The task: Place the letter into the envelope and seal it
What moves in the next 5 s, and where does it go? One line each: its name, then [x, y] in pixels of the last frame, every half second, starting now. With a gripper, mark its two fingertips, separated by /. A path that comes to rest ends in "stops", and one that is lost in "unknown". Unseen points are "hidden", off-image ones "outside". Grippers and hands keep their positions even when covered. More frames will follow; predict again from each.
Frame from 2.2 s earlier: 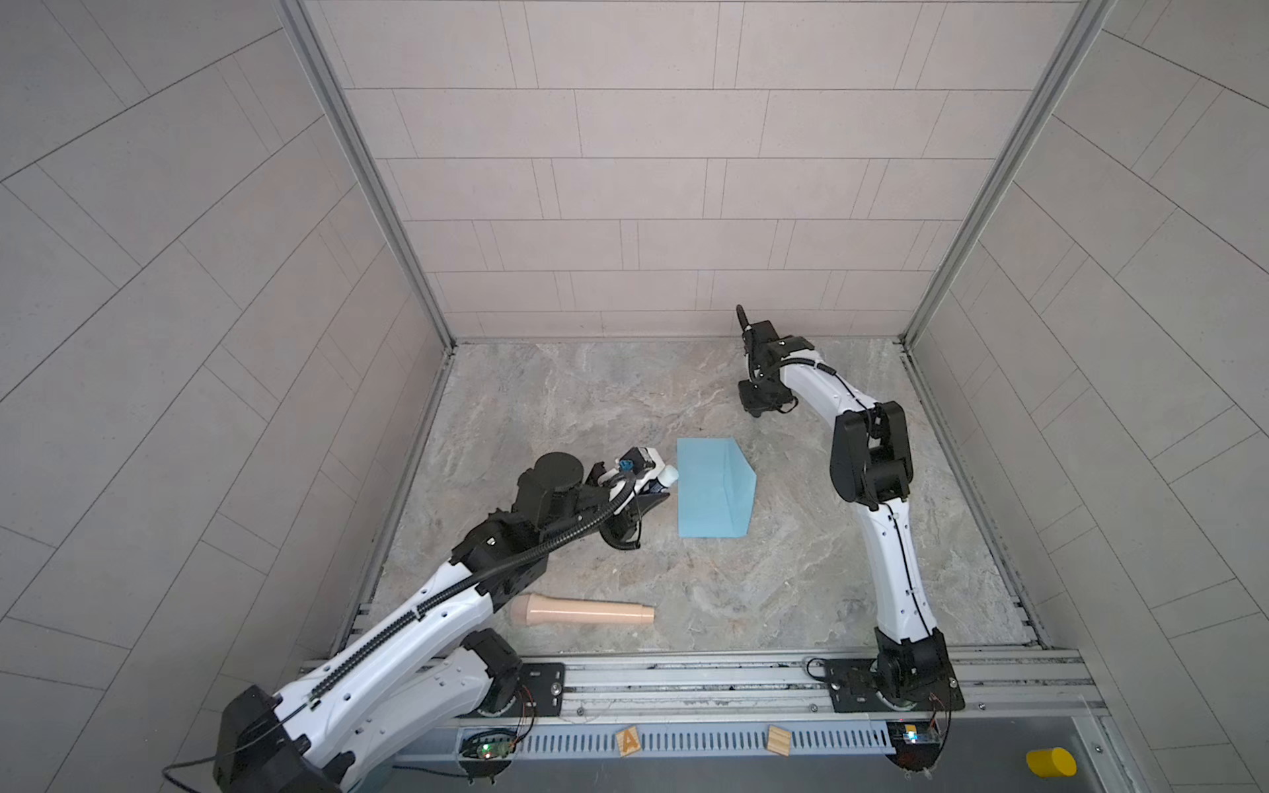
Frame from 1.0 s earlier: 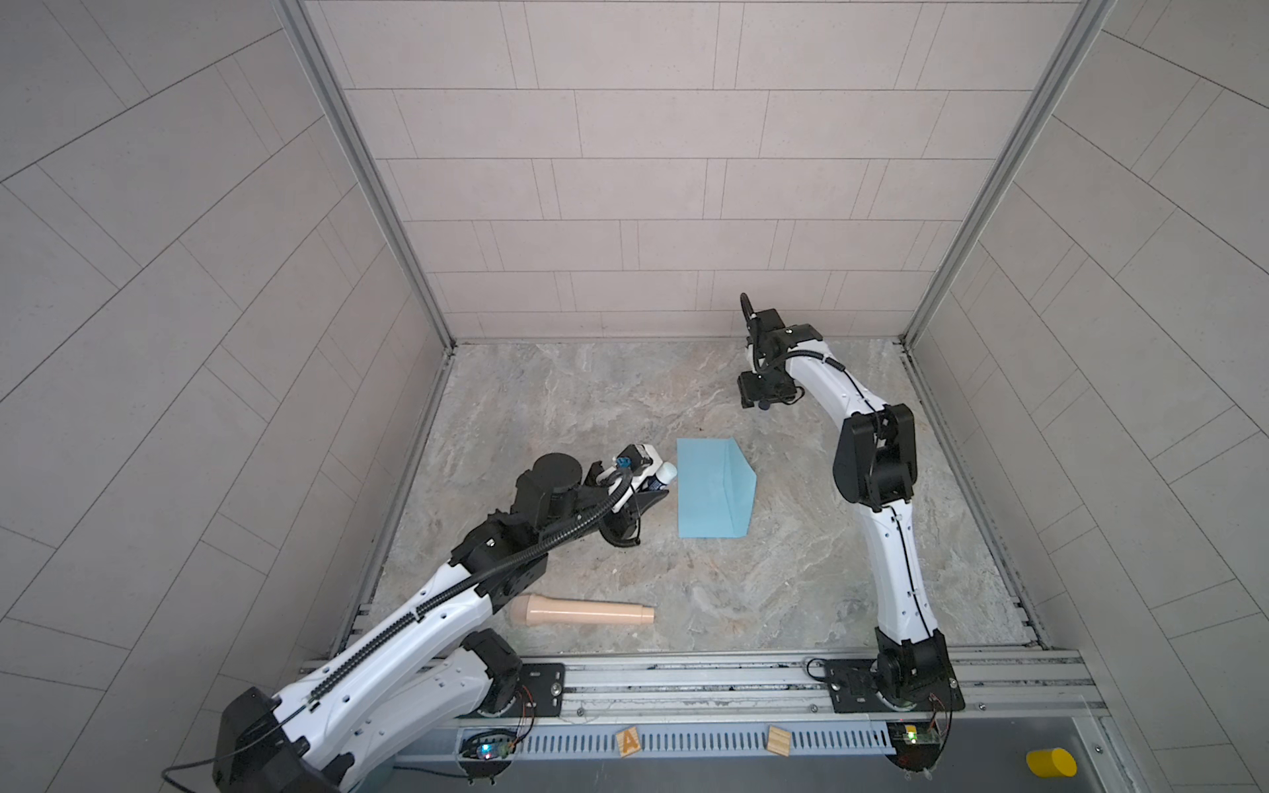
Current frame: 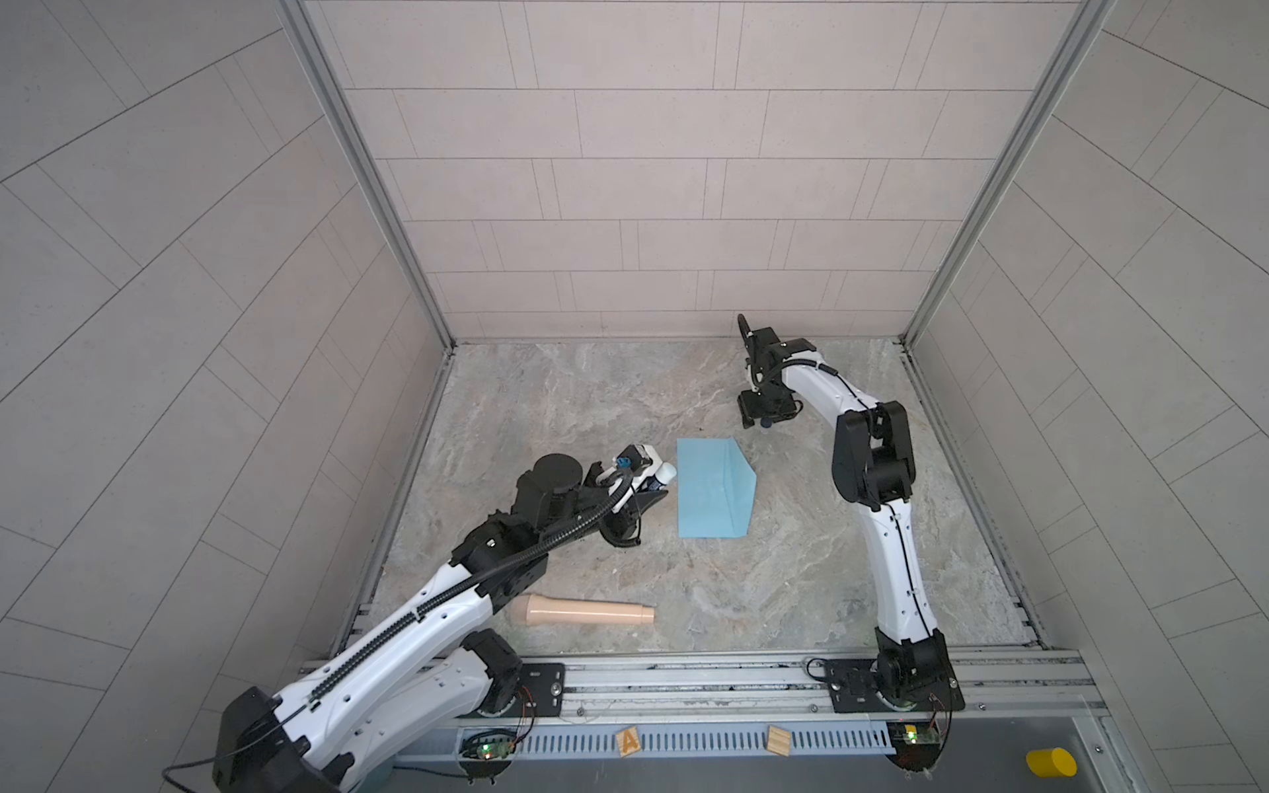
white and blue glue stick: [656, 480] [656, 480] [647, 454] [626, 419] [630, 407] [632, 401] [632, 402] [632, 403] [632, 409] stops
left gripper: [650, 476]/[666, 492] [650, 476]/[666, 492] [641, 450]/[661, 462] [620, 413]/[640, 416] [628, 398]/[644, 402] [634, 391]/[647, 395] [635, 391]/[648, 395] [636, 392]/[649, 396] [634, 405]/[656, 409] [628, 407]/[650, 415] [625, 408]/[646, 416]
right gripper: [761, 424]/[769, 418] [761, 426]/[769, 418] [754, 384]/[756, 368] [713, 401]/[728, 389] [673, 428]/[685, 410] [646, 441]/[655, 421] [640, 434]/[649, 415] [641, 431]/[650, 419] [642, 437]/[650, 425] stops

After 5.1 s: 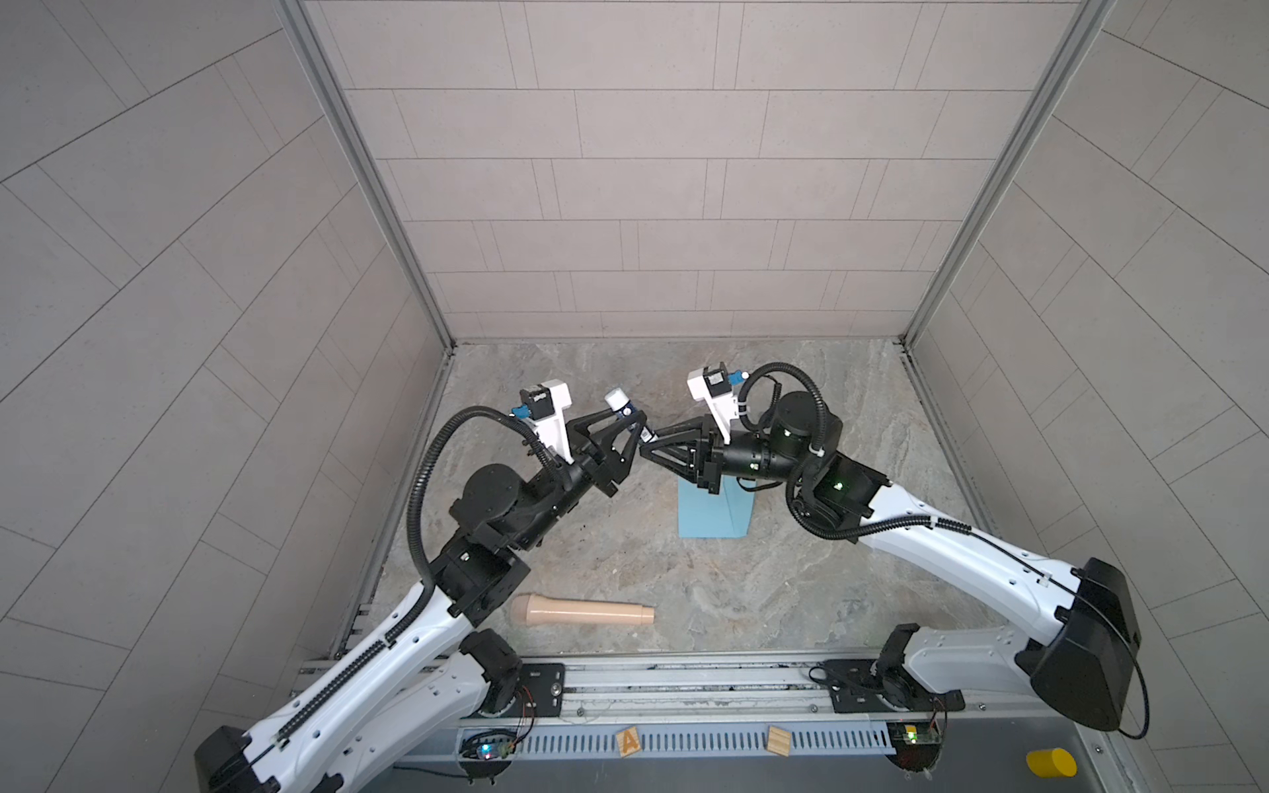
right gripper: [640, 446]/[648, 432] [640, 448]/[650, 434] [640, 448]/[652, 434] [643, 465]/[669, 425] [640, 460]/[673, 423] [636, 442]/[664, 418] stops

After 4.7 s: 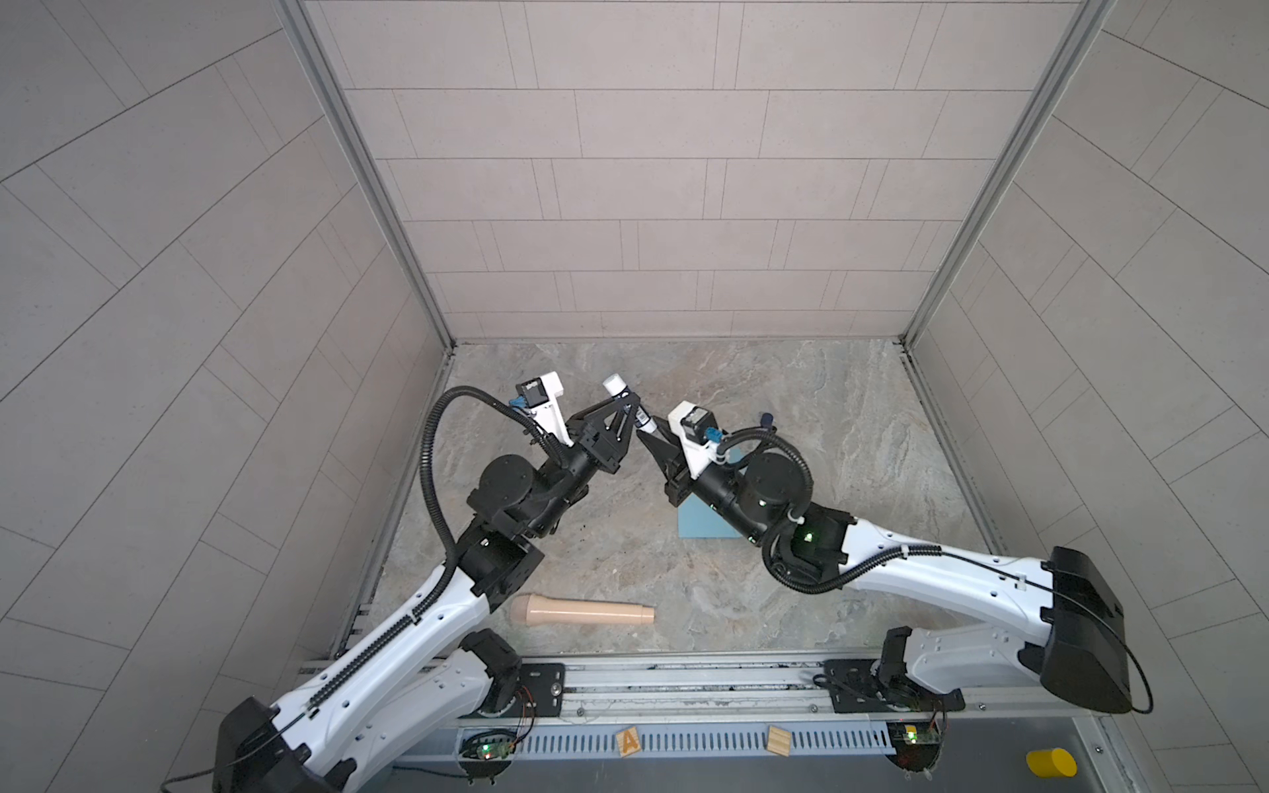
right gripper: [638, 432]/[652, 418] [652, 427]/[661, 413] [651, 440]/[671, 411] stops

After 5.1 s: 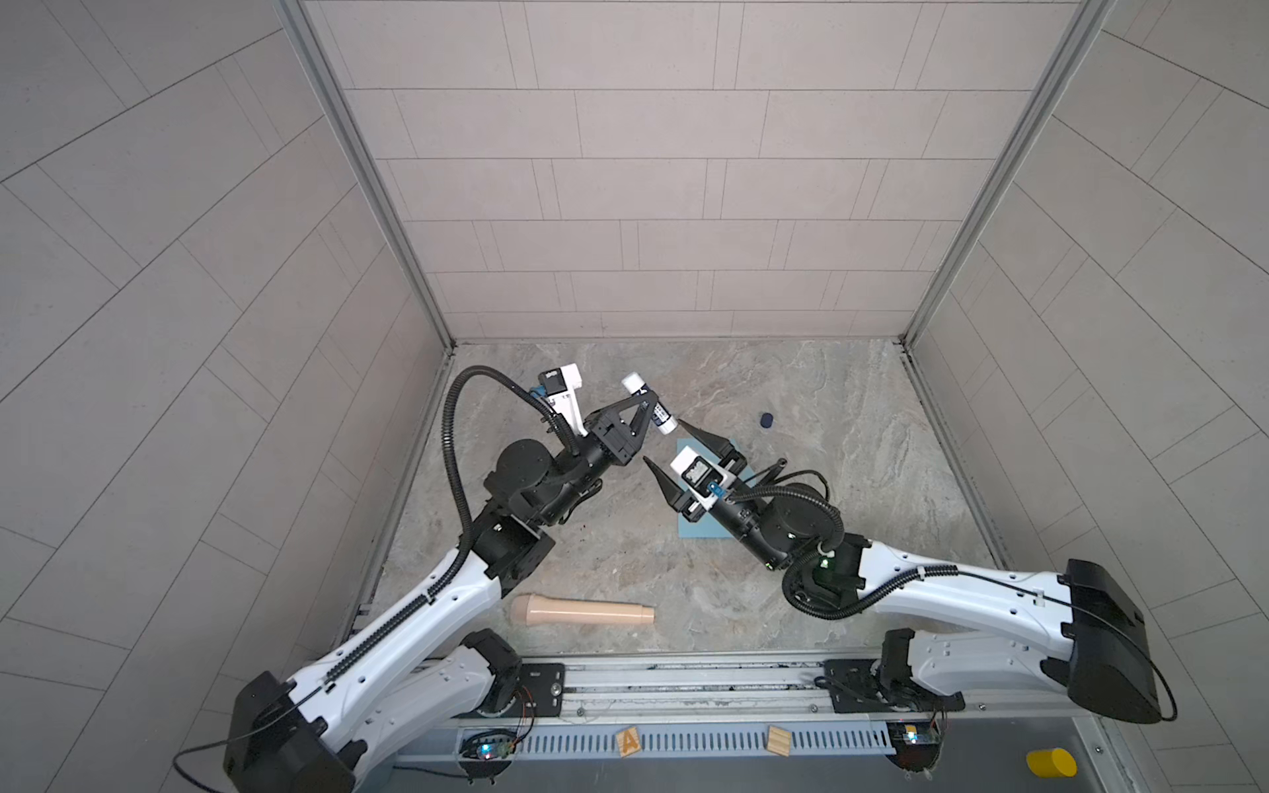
white and blue glue stick: [648, 402] [648, 402] [653, 402] [658, 401] [662, 400] [667, 409] [672, 417] [674, 420] [676, 414] stops
left gripper: [642, 391]/[656, 398] [642, 391]/[656, 398] [644, 394]/[659, 401] [646, 397]/[662, 404] [648, 400]/[664, 406] [657, 407]/[673, 415] [667, 414]/[682, 423] [670, 416]/[686, 426] [670, 412]/[686, 420] [670, 408]/[684, 420] [660, 402]/[676, 416]
right gripper: [642, 456]/[676, 418] [654, 436]/[682, 410] [667, 427]/[683, 404] [679, 418]/[685, 397] [692, 408]/[686, 391] [687, 419]/[687, 403] [682, 430]/[688, 415] [678, 432]/[686, 418] stops

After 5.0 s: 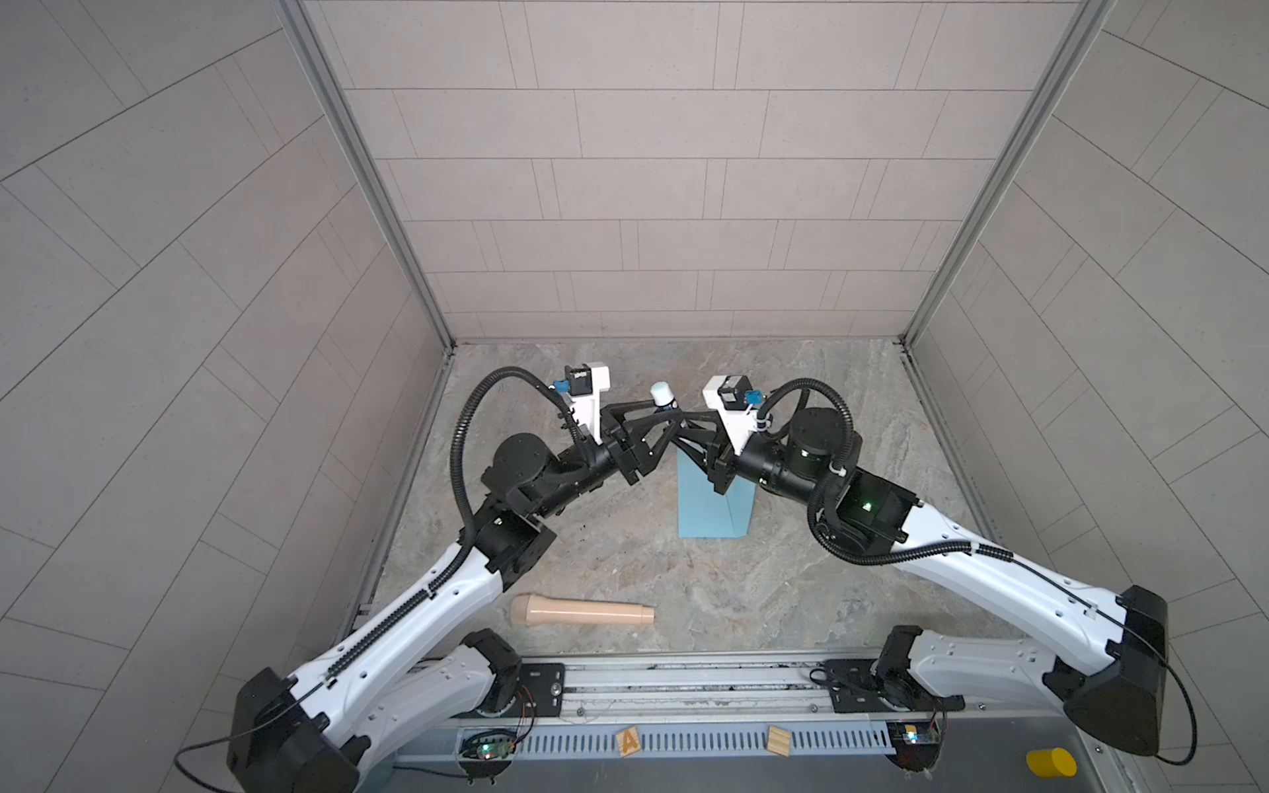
white and blue glue stick: [670, 408] [669, 410] [660, 410] [644, 402] [642, 401] [641, 401] [639, 399] [641, 394] [642, 387] [644, 391] [652, 400]
left gripper: [660, 402]/[676, 416] [663, 402]/[677, 413] [657, 401]/[670, 407] [640, 390]/[653, 396] [637, 389]/[651, 395] [635, 387]/[649, 393] [633, 385]/[647, 391] [637, 382]/[650, 388] [640, 377]/[652, 383] [641, 378]/[654, 386] [646, 387]/[660, 395]
right gripper: [670, 430]/[682, 414] [668, 433]/[682, 416] [666, 443]/[689, 413] [655, 458]/[683, 417] [652, 444]/[676, 413] [649, 430]/[669, 410] [647, 422]/[663, 408] [651, 419]/[663, 406] [654, 415]/[664, 402] [650, 421]/[666, 403] [650, 436]/[676, 408]

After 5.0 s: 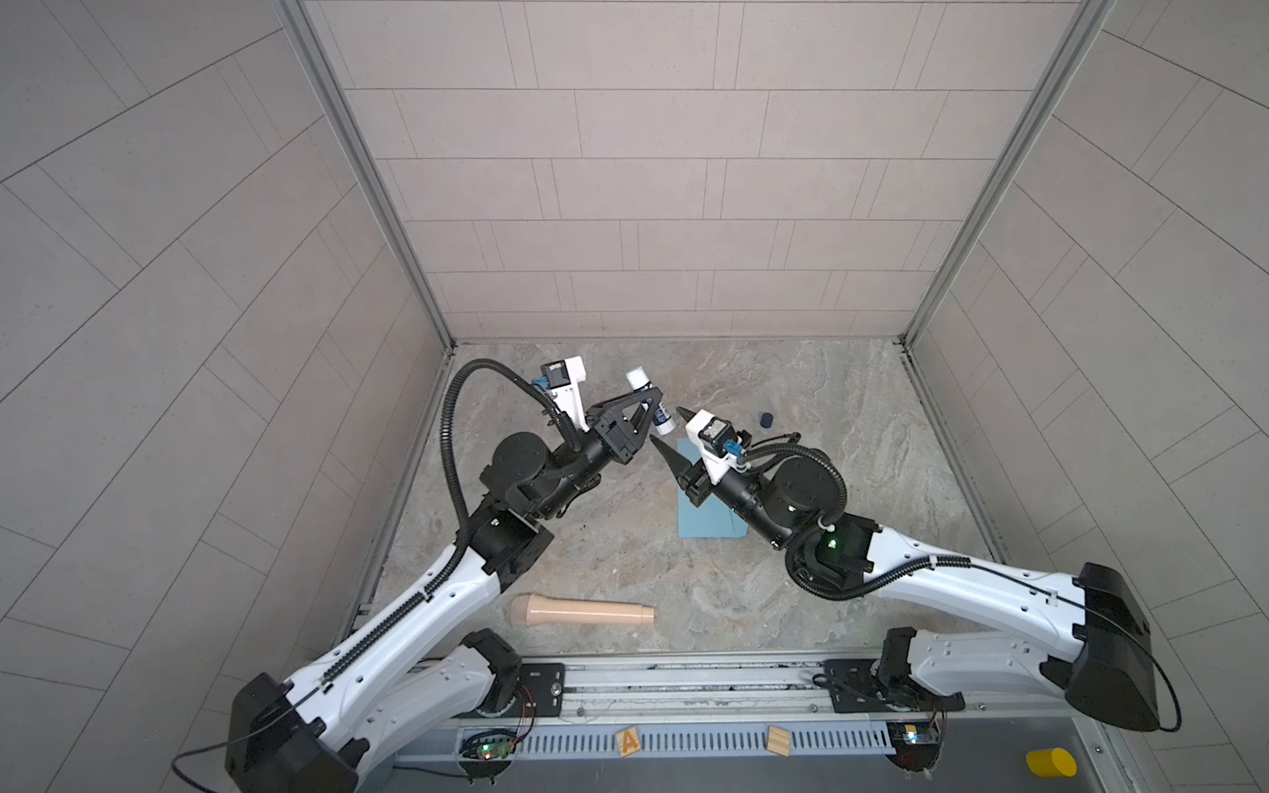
white and blue glue stick: [652, 400] [650, 399] [646, 395] [648, 398] [650, 401] [650, 410] [650, 420] [649, 426] stops
light blue envelope: [716, 488] [716, 488] [716, 488] [716, 488] [716, 488] [716, 488] [716, 488] [716, 488] [716, 488] [716, 476] [718, 453]
left gripper: [646, 387]/[660, 395] [646, 386]/[660, 392] [642, 383]/[656, 389] [644, 386]/[658, 392] [646, 389]/[660, 395] [648, 398]/[660, 404] [647, 408]/[662, 414] [645, 412]/[660, 420] stops
right gripper: [650, 436]/[676, 408] [652, 427]/[670, 413] [652, 422]/[668, 408] [662, 424]/[675, 405] [673, 426]/[687, 402] [718, 395]/[718, 385] [721, 419]/[725, 406] [722, 439]/[728, 429] [725, 449]/[730, 438] [736, 444]/[738, 433] [752, 429]/[754, 419]

